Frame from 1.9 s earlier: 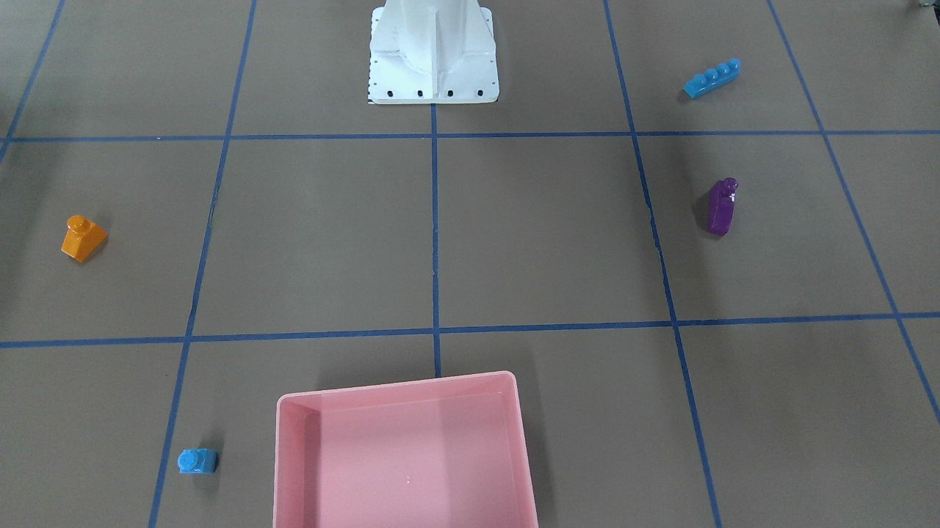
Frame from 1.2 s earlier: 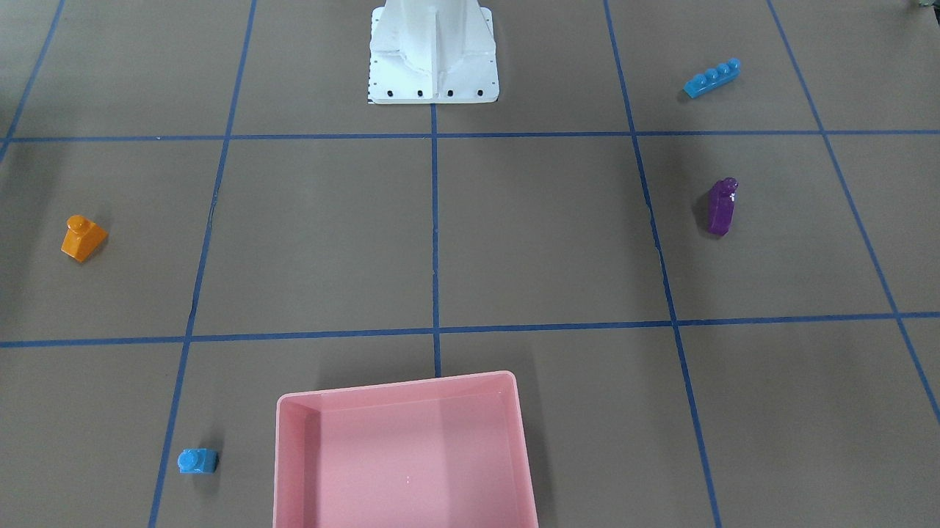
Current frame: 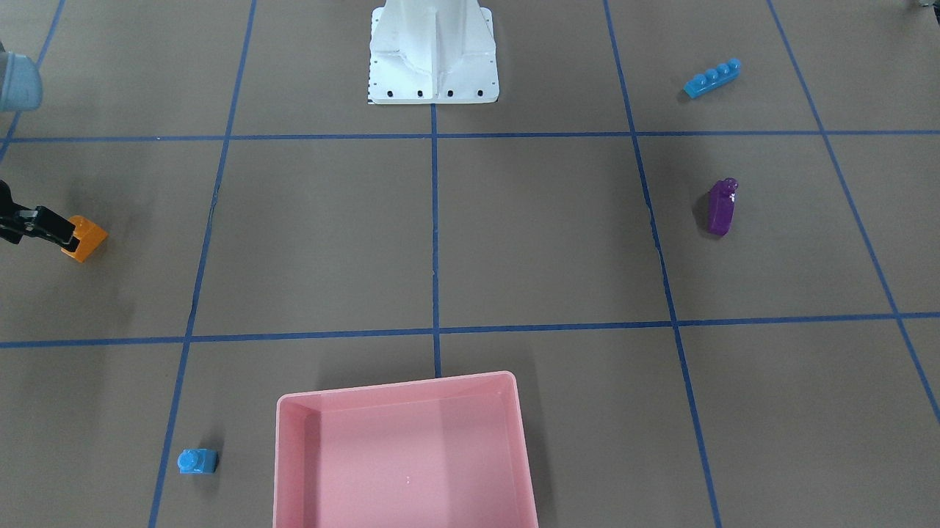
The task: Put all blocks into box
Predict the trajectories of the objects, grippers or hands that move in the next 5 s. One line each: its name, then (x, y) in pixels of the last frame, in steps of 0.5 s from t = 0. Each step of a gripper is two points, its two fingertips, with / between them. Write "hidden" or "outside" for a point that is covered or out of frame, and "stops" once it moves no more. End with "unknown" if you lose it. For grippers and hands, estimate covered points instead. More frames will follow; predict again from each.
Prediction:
orange block: (84, 239) (84, 239) (84, 239) (85, 240) (78, 248) (98, 276) (117, 303) (175, 343) (237, 382) (302, 418) (367, 453)
robot's left gripper: outside outside outside outside outside/(896, 208) (836, 210)/(783, 202) (773, 215)/(724, 208) (751, 215)/(706, 207) (737, 209)/(712, 204) (726, 178)/(709, 174) (723, 198)/(705, 193)
robot's right gripper: (79, 248)/(27, 241) (112, 253)/(63, 244) (107, 248)/(61, 238) (101, 244)/(83, 240) (88, 249)/(70, 246) (93, 279)/(73, 278) (140, 306)/(115, 304) (195, 343)/(168, 342) (261, 392)/(232, 392) (335, 460)/(307, 463) (395, 461)/(337, 469)

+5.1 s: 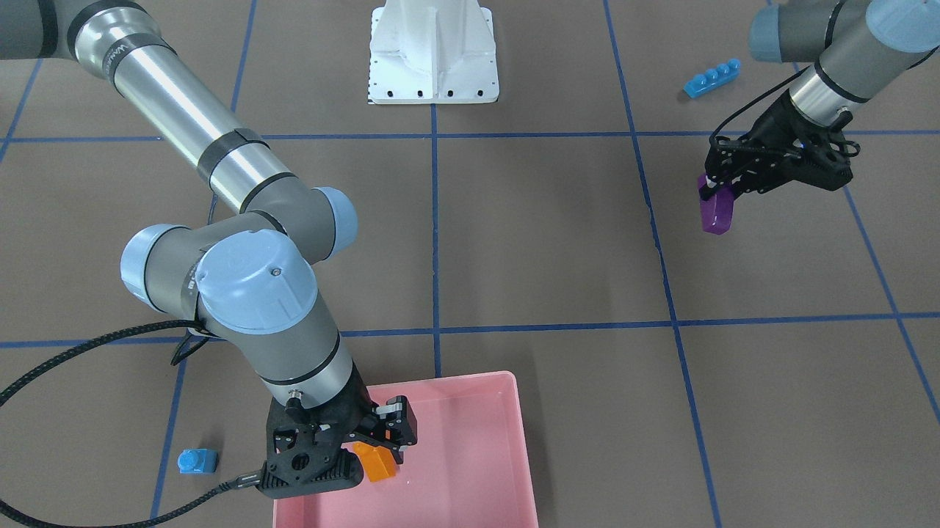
purple block: (717, 204) (642, 312) (567, 421) (517, 463) (488, 468) (475, 469) (470, 473) stops
small blue block: (197, 461) (197, 461) (197, 461) (197, 461) (199, 460) (195, 471) (186, 490) (240, 500) (303, 487) (340, 488) (355, 505)
robot's left gripper: (719, 204)/(701, 199) (647, 258)/(624, 255) (565, 389)/(537, 390) (522, 449)/(494, 452) (494, 453)/(467, 456) (490, 454)/(462, 458) (507, 446)/(437, 462) (576, 381)/(502, 395) (718, 242)/(653, 240) (787, 154)/(726, 146) (784, 118)/(731, 106)
robot's right gripper: (396, 457)/(333, 466) (317, 427)/(242, 438) (182, 428)/(105, 449) (194, 447)/(124, 466) (231, 450)/(165, 466) (219, 453)/(180, 461) (201, 476)/(175, 482) (259, 491)/(231, 495) (333, 477)/(306, 481) (372, 473)/(342, 475) (390, 474)/(320, 479)

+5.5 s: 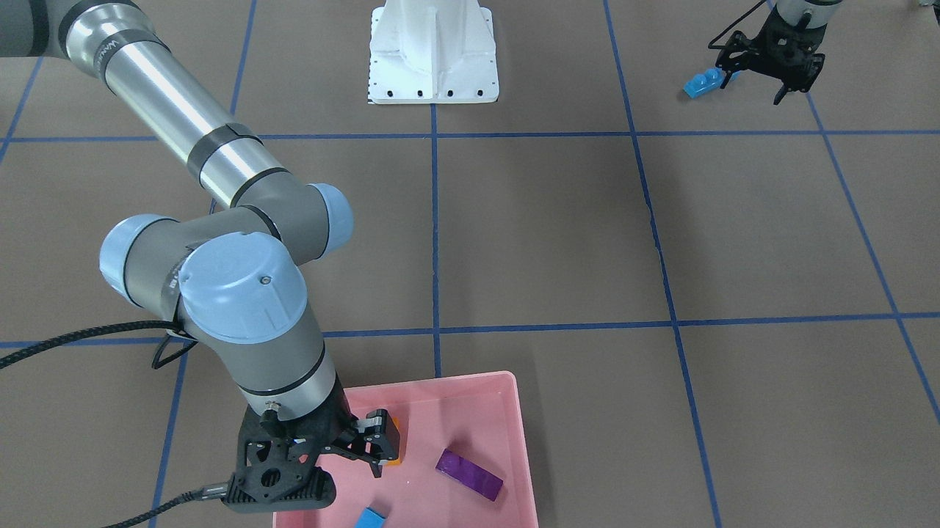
long blue block: (711, 79) (711, 79) (711, 79) (711, 79) (711, 79) (711, 77) (713, 69) (715, 52) (696, 63) (655, 117) (619, 171)
robot's left gripper: (771, 95)/(723, 81) (745, 83)/(701, 71) (739, 85)/(697, 73) (730, 79)/(689, 67) (732, 83)/(693, 71) (722, 85)/(693, 76) (719, 72)/(704, 66) (723, 50)/(708, 45) (703, 65)/(689, 59) (667, 122)/(651, 117) (621, 188)/(603, 183)
robot's right gripper: (364, 454)/(288, 458) (276, 366)/(198, 373) (170, 312)/(90, 321) (121, 300)/(39, 310) (100, 300)/(16, 311) (68, 293)/outside outside outside outside outside outside

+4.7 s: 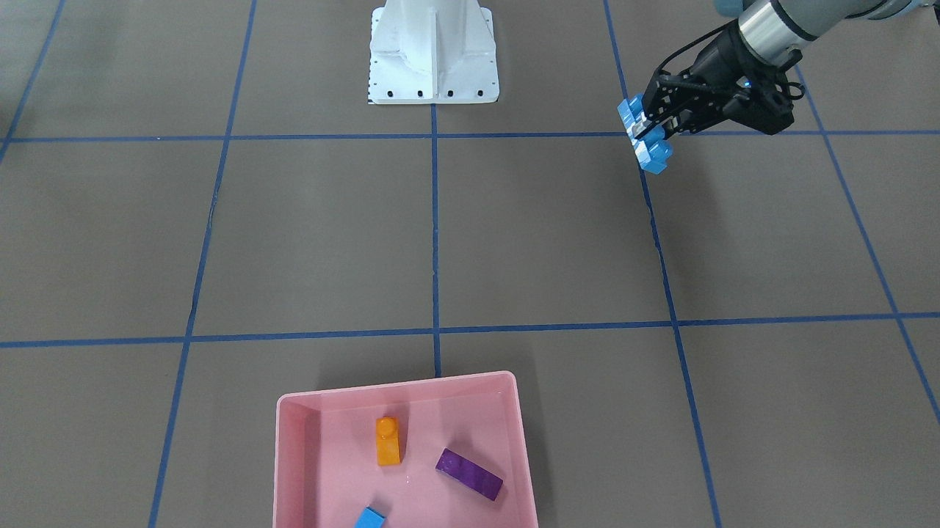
long blue block: (643, 133) (608, 187) (555, 249) (500, 312) (449, 373) (405, 431) (433, 451) (438, 450) stops
robot's left gripper: (651, 143)/(634, 138) (615, 198)/(597, 193) (573, 242)/(552, 238) (516, 313)/(492, 311) (447, 365)/(421, 365) (414, 422)/(388, 426) (433, 425)/(377, 435) (449, 398)/(383, 407) (563, 356)/(500, 363) (723, 309)/(660, 310) (806, 286)/(743, 284)
robot's right gripper: outside outside outside outside outside outside outside outside outside (155, 386)/(126, 389) (292, 467)/(263, 471)

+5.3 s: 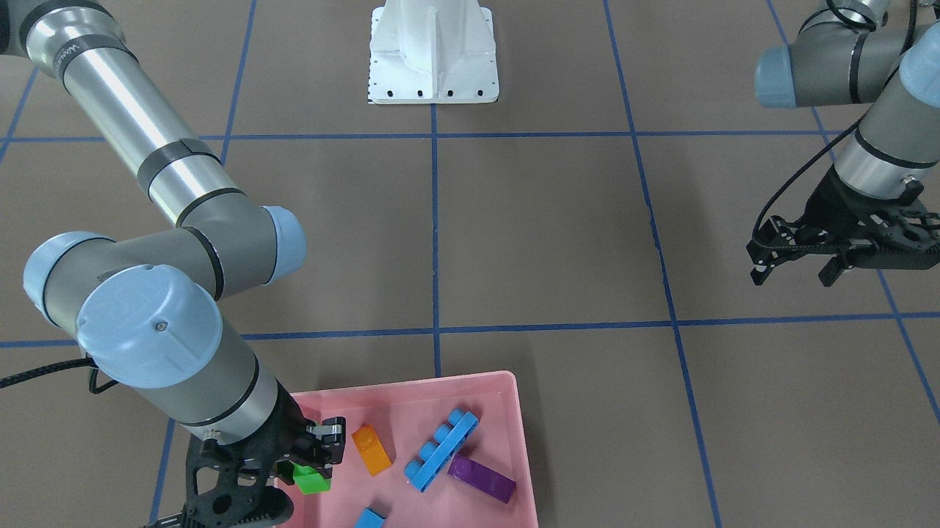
orange block: (372, 450) (378, 433) (382, 422) stops
green block: (308, 472) (325, 470) (336, 468) stops
robot's left gripper: (821, 283)/(757, 281) (864, 272)/(799, 268) outside/(879, 246) outside outside outside outside outside outside outside outside
robot's right gripper: (326, 471)/(294, 477) (303, 470)/(227, 489) (134, 416)/(45, 440) outside outside outside outside outside outside outside outside

